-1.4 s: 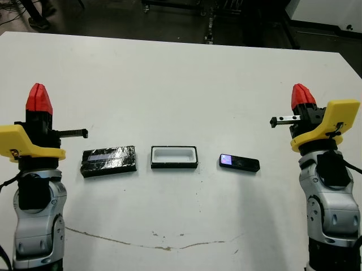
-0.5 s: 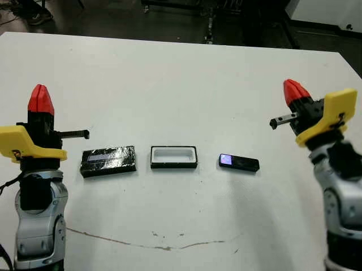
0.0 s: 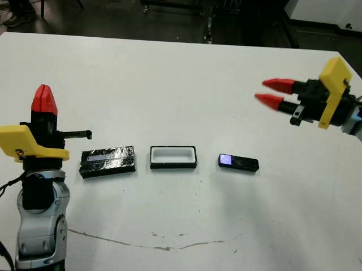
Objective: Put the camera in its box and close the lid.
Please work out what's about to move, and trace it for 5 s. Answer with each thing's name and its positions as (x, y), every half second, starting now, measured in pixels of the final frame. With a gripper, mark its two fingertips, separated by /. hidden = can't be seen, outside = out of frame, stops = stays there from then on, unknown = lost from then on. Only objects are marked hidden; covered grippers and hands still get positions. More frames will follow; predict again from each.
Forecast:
small black camera: (239, 163) (239, 163) (239, 163) (239, 163) (239, 163) (239, 163) (239, 161) (239, 160) (236, 154) (230, 140) (224, 126)
left gripper: (43, 85)/(48, 86) (54, 89)/(67, 97) (65, 94)/(87, 109) (73, 97)/(103, 119) (71, 96)/(109, 122) (69, 95)/(112, 124) stops
right gripper: (255, 95)/(262, 83) (250, 114)/(256, 93) (246, 134)/(251, 104) (241, 151)/(246, 115) (237, 163)/(240, 129) (235, 169)/(237, 140) (234, 167)/(237, 144) (234, 165)/(237, 149) (231, 158)/(234, 146) (225, 144)/(227, 132) (220, 130)/(220, 119)

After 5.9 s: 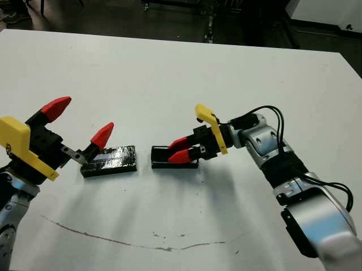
small black camera: (173, 155) (172, 153) (167, 134) (168, 143) (170, 147) (172, 149) (174, 152) (175, 153) stops
right gripper: (167, 160)/(168, 148) (167, 158)/(168, 146) (163, 138)/(164, 127) (163, 148)/(164, 136) (166, 151)/(167, 139) (168, 153)/(169, 142) (170, 156)/(171, 144) (171, 158)/(171, 146) (174, 160)/(174, 147) (177, 163)/(176, 147) (182, 153)/(181, 131)

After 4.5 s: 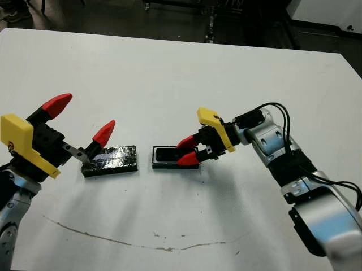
left gripper: (72, 94)/(114, 120) (73, 95)/(115, 121) (74, 96)/(117, 122) (72, 95)/(113, 122) (83, 86)/(105, 127) (100, 97)/(105, 143) (115, 123)/(111, 164) (117, 134)/(113, 173) (114, 142)/(114, 178) (113, 147)/(115, 177) (112, 152)/(115, 171)
right gripper: (177, 163)/(176, 147) (182, 153)/(181, 131) (186, 143)/(186, 114) (205, 112)/(218, 89) (243, 88)/(258, 77) (262, 83)/(271, 78) (266, 82)/(270, 79) stops

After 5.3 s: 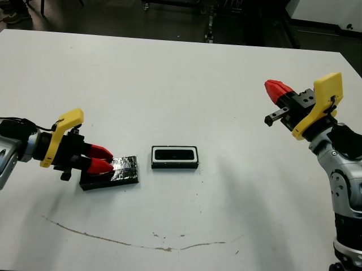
glossy black box lid: (109, 173) (110, 176) (110, 177) (110, 177) (110, 177) (110, 177) (110, 177) (110, 177) (110, 177) (111, 175) (114, 158)
left gripper: (113, 157)/(114, 168) (113, 146)/(113, 158) (114, 128)/(113, 152) (115, 129)/(114, 166) (116, 143)/(114, 182) (113, 150)/(113, 187) (111, 157)/(112, 193) (110, 163)/(110, 198) (108, 166)/(109, 194) (107, 166)/(110, 189) (108, 150)/(115, 172)

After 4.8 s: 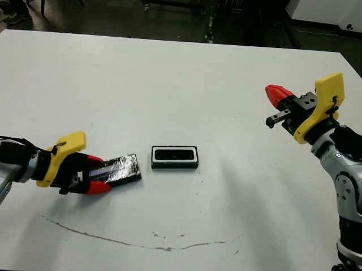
glossy black box lid: (111, 173) (118, 134) (137, 138) (143, 146) (149, 153) (159, 153) (170, 152) (173, 153) (177, 154) stops
left gripper: (107, 165)/(111, 187) (109, 127)/(120, 148) (130, 130)/(139, 151) (135, 137)/(142, 159) (142, 143)/(147, 165) (153, 143)/(157, 165) (164, 142)/(167, 165) (168, 143)/(171, 167) (172, 142)/(175, 168) (174, 143)/(176, 169) (183, 142)/(179, 171)

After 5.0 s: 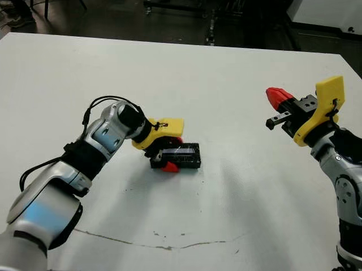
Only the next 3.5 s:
left gripper: (183, 142)/(179, 171) (186, 138)/(180, 172) (177, 128)/(173, 164) (158, 111)/(160, 150) (164, 111)/(170, 137) (176, 114)/(186, 124) (178, 128)/(184, 133) (176, 141)/(179, 143)

